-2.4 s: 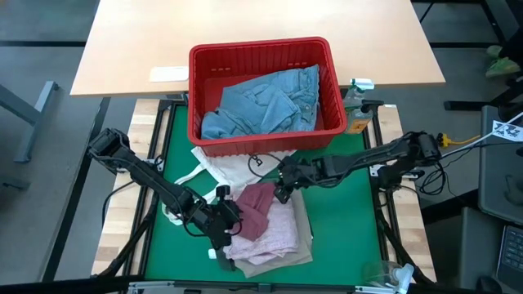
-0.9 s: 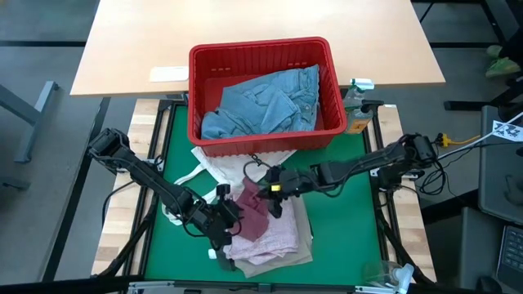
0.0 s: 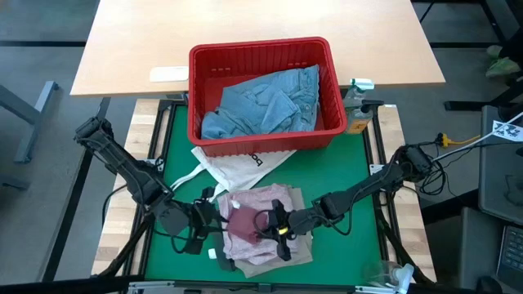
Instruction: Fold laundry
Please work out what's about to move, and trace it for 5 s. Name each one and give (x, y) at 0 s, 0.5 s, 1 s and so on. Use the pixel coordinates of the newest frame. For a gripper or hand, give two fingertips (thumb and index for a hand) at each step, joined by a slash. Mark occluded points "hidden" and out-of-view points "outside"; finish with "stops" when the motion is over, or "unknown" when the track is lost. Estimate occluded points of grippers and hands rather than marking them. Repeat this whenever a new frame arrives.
robot's left gripper: (229, 223)/(228, 230) (236, 225)/(235, 232) (232, 229)/(232, 235) (229, 231)/(228, 237) (227, 242)/(226, 248) (243, 231)/(242, 238) (234, 225)/(233, 231) (234, 227)/(233, 233) (236, 229)/(234, 236) (234, 218)/(233, 225) (230, 185)/(230, 192)
robot's right gripper: (256, 237)/(256, 237) (255, 242)/(255, 242) (257, 242)/(257, 242) (258, 250)/(257, 239) (255, 259)/(252, 247) (256, 247)/(255, 235) (257, 249)/(256, 237) (257, 249)/(255, 237) (258, 248)/(257, 235) (255, 239)/(254, 227) (250, 179)/(251, 166)

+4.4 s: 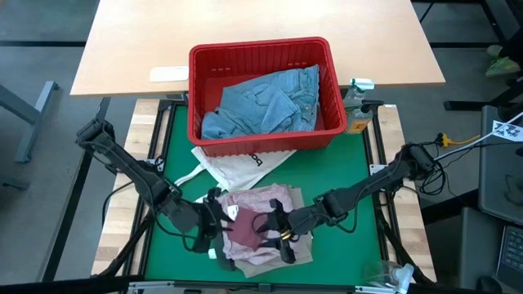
robot's left gripper: (234, 223)/(233, 230) (231, 192)/(230, 198) (231, 156)/(233, 163) (232, 142)/(235, 148) stops
robot's right gripper: (258, 245)/(256, 232) (248, 196)/(249, 183) (270, 113)/(275, 102) (306, 81)/(315, 76) (303, 90)/(311, 85) (284, 85)/(292, 79) (277, 92)/(284, 86) (282, 96)/(288, 91) (279, 104)/(285, 100) (278, 101)/(279, 100) (264, 80)/(264, 80)

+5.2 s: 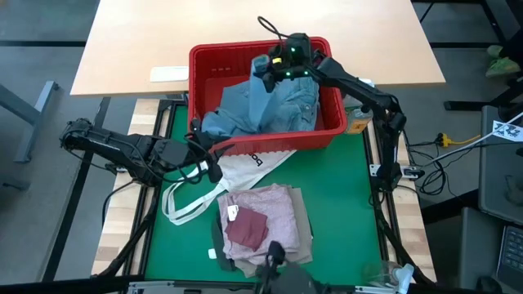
human hand: outside outside outside outside outside outside outside outside (326, 276)/(337, 263) (326, 273)/(336, 259) (326, 268)/(334, 251)
robot's left gripper: (232, 139)/(234, 145) (230, 132)/(234, 140) (225, 120)/(231, 129) (216, 112)/(223, 121) (230, 99)/(236, 106) (231, 99)/(232, 99) (223, 97)/(223, 98) (216, 93)/(217, 93) (218, 94)/(218, 95) stops
robot's right gripper: (255, 75)/(255, 74) (238, 69)/(238, 68) (234, 66)/(234, 65) (234, 65)/(234, 65) (234, 65)/(234, 65) (234, 65)/(234, 63) (247, 68)/(251, 61) (287, 69)/(294, 64) (294, 85)/(302, 80) (305, 101)/(311, 94) (308, 101)/(310, 92)

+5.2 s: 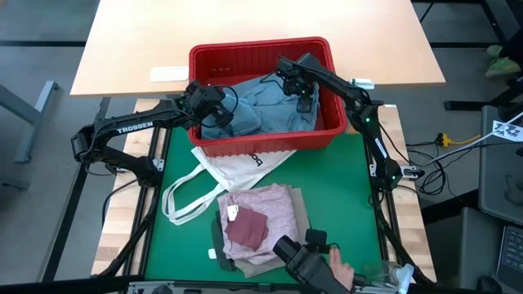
light blue denim garment: (265, 105) (265, 105) (266, 105) (264, 105) (261, 105) (256, 98) (248, 88) (247, 92) (252, 105) (257, 119) (264, 124)
robot's left gripper: (220, 96)/(220, 97) (219, 98)/(219, 98) (219, 98)/(219, 98) (219, 98)/(219, 98) (218, 98)/(219, 98) (219, 91)/(220, 92) (204, 55)/(204, 56) (152, 18)/(152, 18) (121, 19)/(121, 19) (158, 55)/(159, 56) (172, 60)/(179, 67)
robot's right gripper: (309, 102)/(310, 93) (318, 108)/(318, 99) (325, 111)/(323, 104) (320, 106)/(320, 106) (304, 93)/(304, 93) (299, 89)/(299, 89) (303, 63)/(303, 63) (315, 52)/(315, 52) (328, 83)/(328, 83) (331, 114)/(331, 114) (330, 115)/(330, 115)

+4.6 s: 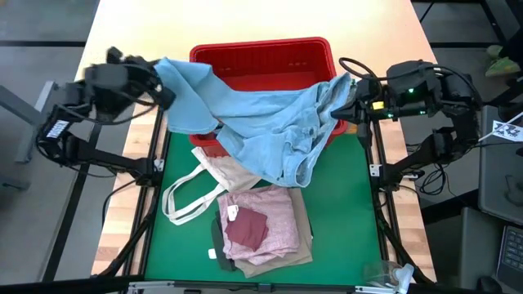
light blue denim garment: (260, 121) (263, 124) (262, 122) (262, 126) (263, 129) (264, 131) stops
robot's left gripper: (163, 61)/(164, 62) (171, 58)/(179, 65) (151, 56)/(160, 63) (153, 89)/(161, 95) (157, 95)/(165, 96) (176, 106)/(182, 107) (184, 112)/(188, 111) (189, 121)/(190, 126) (217, 142)/(217, 151) (223, 140)/(222, 149) (229, 139)/(229, 145)
robot's right gripper: (330, 115)/(330, 115) (330, 115)/(330, 115) (331, 116)/(331, 116) (332, 117)/(332, 117) (332, 117)/(332, 117) (334, 119)/(334, 119) (335, 130)/(335, 130) stops

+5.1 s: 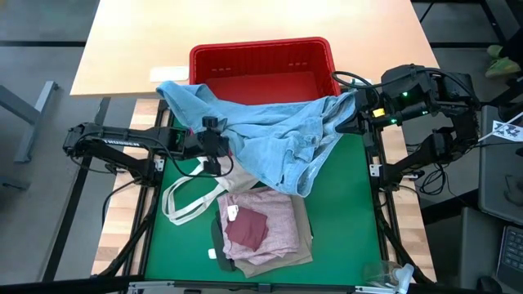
light blue denim garment: (264, 135) (264, 136) (265, 145) (261, 152) (258, 158) stops
robot's left gripper: (229, 140)/(229, 144) (234, 145)/(234, 145) (233, 161)/(233, 161) (227, 170)/(227, 170) (229, 174)/(229, 174) stops
robot's right gripper: (335, 131)/(335, 131) (335, 129)/(335, 129) (332, 132)/(332, 132) (327, 142)/(328, 135) (320, 163)/(322, 153) (310, 213)/(310, 199) (298, 248)/(299, 235) (281, 244)/(286, 231) (279, 235)/(285, 224) (281, 229)/(286, 220) (293, 219)/(293, 219)

